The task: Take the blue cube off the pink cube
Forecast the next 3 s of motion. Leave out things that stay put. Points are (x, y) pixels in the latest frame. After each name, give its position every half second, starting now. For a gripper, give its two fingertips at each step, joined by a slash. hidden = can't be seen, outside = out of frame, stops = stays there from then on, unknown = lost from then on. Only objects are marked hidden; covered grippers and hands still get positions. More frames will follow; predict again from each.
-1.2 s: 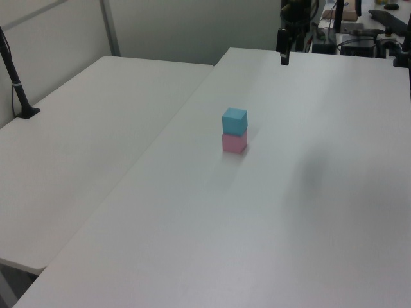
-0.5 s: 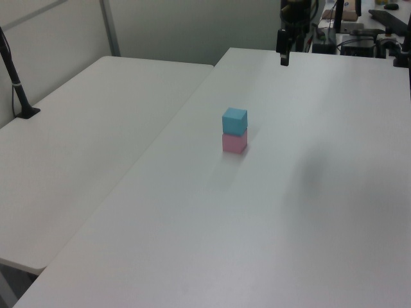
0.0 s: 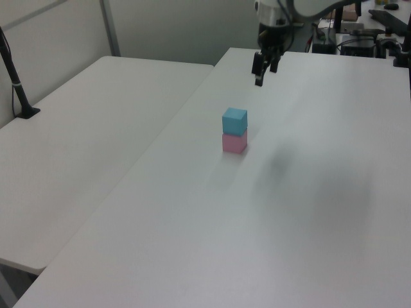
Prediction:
blue cube: (235, 122) (235, 122) (235, 121) (239, 110) (254, 106) (260, 110) (261, 110)
gripper: (273, 73)/(260, 85) (249, 111)/(236, 124) (243, 115)/(233, 125) (241, 106)/(233, 114) (262, 100)/(255, 108) (259, 92)/(248, 105) (271, 74)/(258, 88)

